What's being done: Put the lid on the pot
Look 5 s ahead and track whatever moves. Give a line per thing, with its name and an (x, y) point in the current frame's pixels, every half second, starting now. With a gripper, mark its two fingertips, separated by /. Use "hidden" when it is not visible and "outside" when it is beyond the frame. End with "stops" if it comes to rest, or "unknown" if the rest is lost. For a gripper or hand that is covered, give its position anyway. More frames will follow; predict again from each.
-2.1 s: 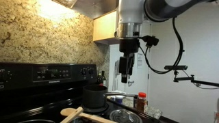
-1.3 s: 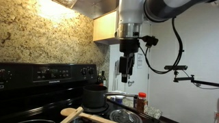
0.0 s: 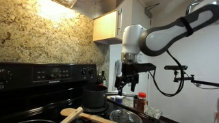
glass pot lid: (126, 117) (126, 117) (126, 117) (126, 117) (125, 118) (125, 116) (130, 98) (117, 78) (104, 78) (103, 79) (98, 81)
gripper: (132, 91)/(121, 95) (133, 101)/(122, 106) (131, 108)/(120, 113) (127, 112)/(120, 115) (125, 113)/(122, 114) (123, 112)/(121, 113) (129, 92)/(126, 93) (116, 72)/(114, 73) (104, 72)/(102, 74) (103, 74)/(101, 75) (100, 75)/(97, 76)

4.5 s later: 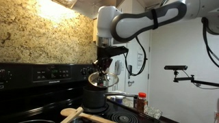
glass pot lid: (103, 79) (98, 80) (93, 82) (93, 83) (94, 80) (97, 80) (96, 83) (96, 83) (97, 83) (96, 83) (95, 83)
gripper: (103, 74)/(101, 75) (100, 75)/(98, 75) (94, 78)/(92, 78) (94, 78)/(91, 79) (96, 78)/(93, 78) (99, 76)/(96, 76) (98, 80)/(95, 81) stops

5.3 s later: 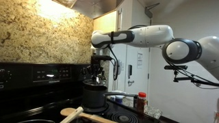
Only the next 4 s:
glass pot lid: (94, 83) (94, 86) stops
gripper: (96, 80)/(94, 80) (95, 83)/(92, 83) (95, 83)/(92, 83) (95, 84)/(93, 84) (97, 84)/(94, 84) (100, 83)/(93, 84) (101, 79)/(90, 81) (102, 75)/(92, 77) (108, 75)/(97, 76)

